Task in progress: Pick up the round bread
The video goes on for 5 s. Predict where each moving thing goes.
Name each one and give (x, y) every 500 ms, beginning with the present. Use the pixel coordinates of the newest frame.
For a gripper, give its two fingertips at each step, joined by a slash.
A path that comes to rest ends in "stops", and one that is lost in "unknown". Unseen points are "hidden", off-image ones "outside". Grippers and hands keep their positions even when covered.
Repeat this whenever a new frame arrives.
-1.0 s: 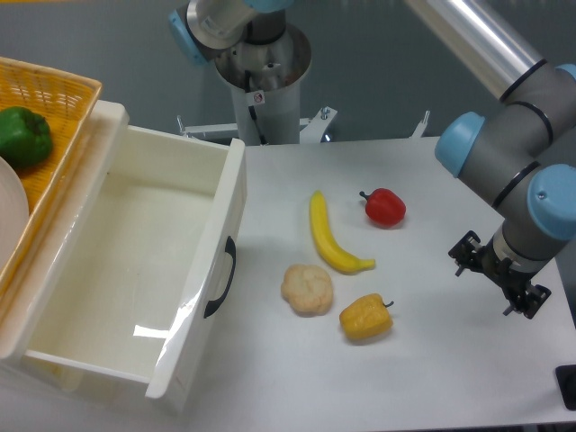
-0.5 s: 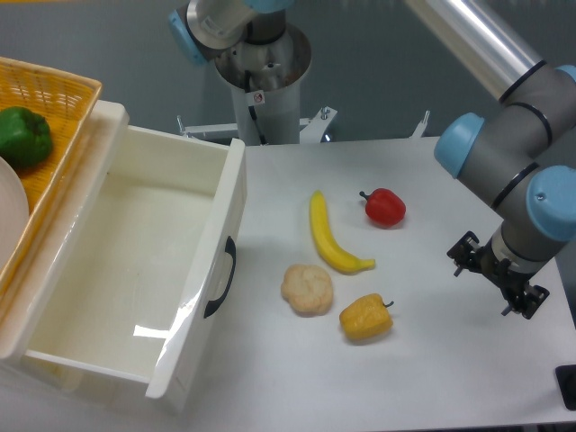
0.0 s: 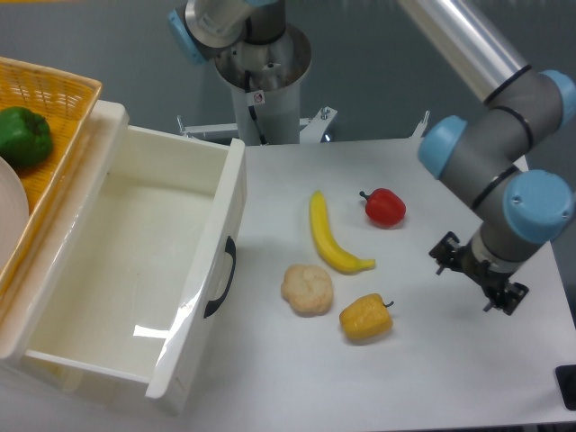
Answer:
gripper: (488, 306)/(444, 272) (448, 292)/(405, 260) (368, 288)/(324, 259) (341, 276)/(300, 246) (328, 273)/(289, 243) (327, 277)/(290, 248) (319, 284)/(282, 257) (320, 283)/(285, 257) (312, 282)/(291, 269) (306, 277)/(303, 275) (314, 278)/(314, 278)

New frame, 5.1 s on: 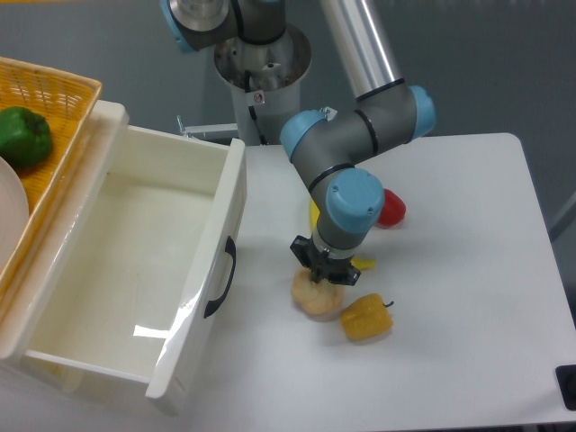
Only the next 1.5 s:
round bread: (317, 292) (333, 289) (361, 286) (387, 285)
gripper: (317, 278)/(317, 278) (332, 276)/(332, 276) (361, 272)/(361, 272) (400, 272)/(400, 272)

